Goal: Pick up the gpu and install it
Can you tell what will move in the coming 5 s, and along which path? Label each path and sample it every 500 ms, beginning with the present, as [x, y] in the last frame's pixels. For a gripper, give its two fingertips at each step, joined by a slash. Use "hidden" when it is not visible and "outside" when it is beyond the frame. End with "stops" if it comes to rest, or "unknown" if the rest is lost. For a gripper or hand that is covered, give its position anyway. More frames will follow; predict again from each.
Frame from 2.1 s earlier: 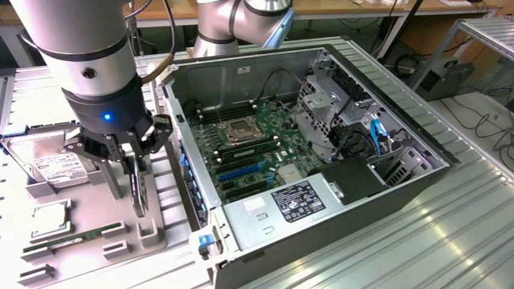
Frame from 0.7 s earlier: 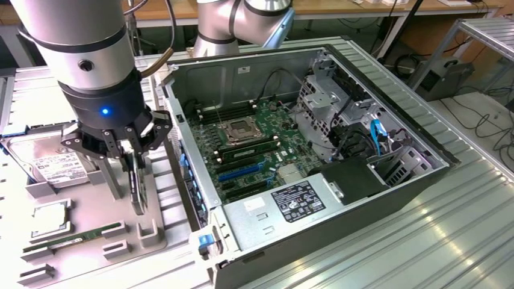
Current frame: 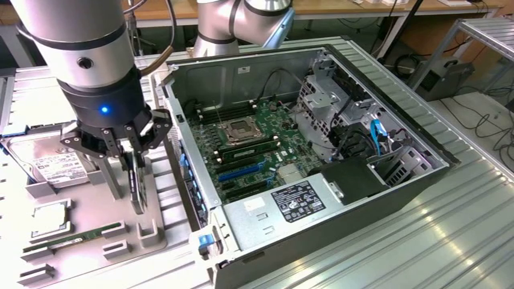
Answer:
graphics card: [137, 181] [136, 180] [136, 179] [135, 177] [134, 173] [131, 165] [130, 161] [129, 160] stops
gripper: [140, 163]/[129, 165] [140, 162]/[129, 165] [140, 162]/[128, 164] [140, 161]/[128, 163] [138, 155]/[126, 157] [136, 150]/[124, 152] [134, 140]/[121, 142] stops

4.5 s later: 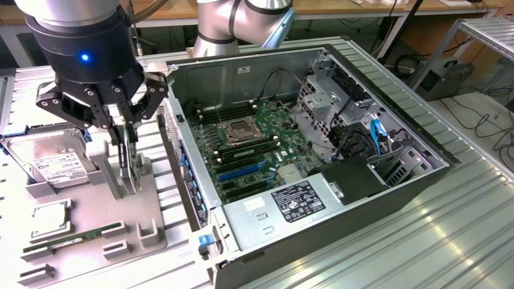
graphics card: [128, 157] [128, 156] [128, 155] [128, 154] [127, 154] [127, 153] [127, 152] [126, 150] stops

